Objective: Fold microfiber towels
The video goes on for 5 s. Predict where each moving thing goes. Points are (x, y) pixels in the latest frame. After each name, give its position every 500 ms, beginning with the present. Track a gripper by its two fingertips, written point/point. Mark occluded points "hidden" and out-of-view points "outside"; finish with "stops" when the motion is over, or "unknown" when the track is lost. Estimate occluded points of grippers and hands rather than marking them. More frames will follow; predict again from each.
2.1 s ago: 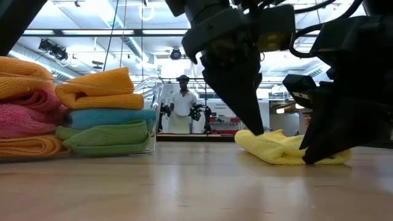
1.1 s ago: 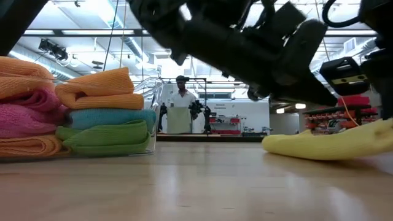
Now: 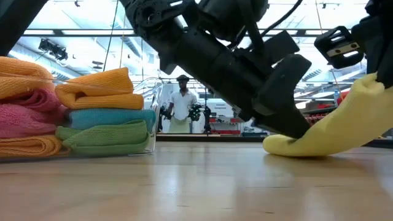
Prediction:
yellow microfiber towel: (338, 126) (336, 129) (334, 129) (332, 130) (329, 127) (343, 126) (348, 126) (339, 131) (334, 138) (335, 141) (338, 138)
robot's left gripper: (315, 139)/(317, 139) (313, 151)/(314, 151) (310, 151)/(312, 151) (303, 131)/(304, 132) (289, 145)/(289, 145) (269, 133)/(269, 133) (295, 148)/(295, 148) (293, 147)/(294, 147) (293, 147)/(294, 147) (295, 145)/(296, 146) (298, 145)/(299, 145)
robot's right gripper: (376, 88)/(373, 88) (358, 91)/(356, 91) (318, 86)/(317, 86) (341, 100)/(339, 100) (337, 96)/(336, 96) (374, 81)/(372, 82) (373, 80)/(371, 80) (319, 113)/(317, 113) (300, 125)/(299, 125) (307, 140)/(303, 139) (307, 126)/(294, 121)

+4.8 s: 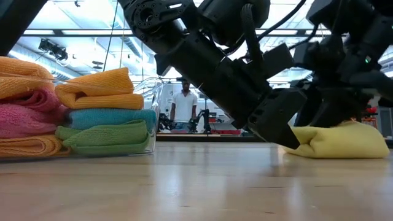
yellow microfiber towel: (338, 141) (338, 135) (337, 131) (338, 131) (339, 133) (340, 135) (343, 137) (346, 138) (349, 139) stops
robot's left gripper: (297, 145)/(297, 145) (297, 144)/(299, 145) (316, 97)/(318, 98) (299, 113)/(300, 113) (311, 121)/(312, 121) (313, 119)/(314, 119) (313, 124)/(313, 125) (315, 122)/(315, 123) (304, 104)/(306, 104) (292, 99)/(296, 98) (291, 128)/(314, 114)
robot's right gripper: (310, 138)/(297, 133) (305, 121)/(293, 116) (313, 104)/(302, 100) (330, 86)/(316, 88) (326, 102)/(316, 106) (324, 95)/(312, 104) (346, 137)/(337, 137) (351, 149)/(345, 152) (352, 153)/(348, 155) (342, 136)/(342, 136) (346, 132)/(345, 132)

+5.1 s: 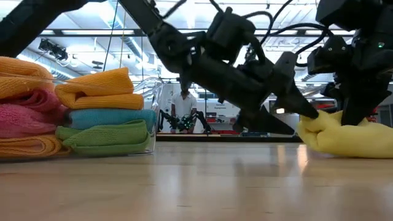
yellow microfiber towel: (350, 136) (347, 134) (302, 127) (256, 119) (203, 100) (144, 74) (98, 58) (113, 75) (112, 72) stops
robot's left gripper: (294, 132)/(317, 115) (308, 131)/(319, 121) (314, 113)/(315, 112) (256, 101)/(257, 99) (200, 73)/(200, 71) (129, 28)/(128, 25) (120, 42)/(120, 40) (127, 95)/(123, 91) (132, 92)/(120, 84) (137, 80)/(128, 72) (141, 80)/(137, 72)
robot's right gripper: (345, 132)/(344, 132) (342, 130)/(341, 130) (343, 123)/(335, 125) (331, 85)/(321, 94) (318, 80)/(309, 87) (309, 77)/(302, 85) (306, 79)/(299, 87) (306, 80)/(300, 87) (306, 80)/(300, 87) (305, 78)/(299, 86) (304, 77)/(298, 85)

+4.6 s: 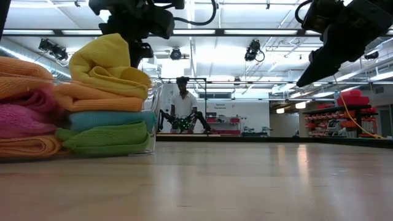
yellow microfiber towel: (109, 69) (110, 69) (112, 70) (112, 70) (112, 70) (102, 89) (110, 82) (109, 77) stops
robot's left gripper: (131, 80)/(123, 72) (143, 79)/(139, 71) (130, 79)/(126, 74) (126, 74)/(122, 70) (109, 46)/(107, 39) (106, 86)/(105, 84) (115, 80)/(115, 79) (173, 52)/(173, 52) (203, 56)/(202, 56) (188, 37)/(188, 37) (154, 33)/(154, 33)
robot's right gripper: (305, 78)/(299, 86) (304, 77)/(298, 85) (304, 77)/(297, 85) (304, 77)/(297, 85) (304, 77)/(297, 85) (304, 77)/(297, 85) (304, 77)/(297, 85) (312, 53)/(298, 64) (330, 20)/(318, 29) (343, 4)/(335, 9) (327, 29)/(323, 32)

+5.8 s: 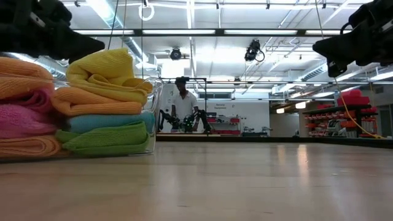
robot's left gripper: (106, 45)/(106, 44) (96, 49)/(95, 49) (91, 46)/(87, 42) (92, 44)/(86, 38) stops

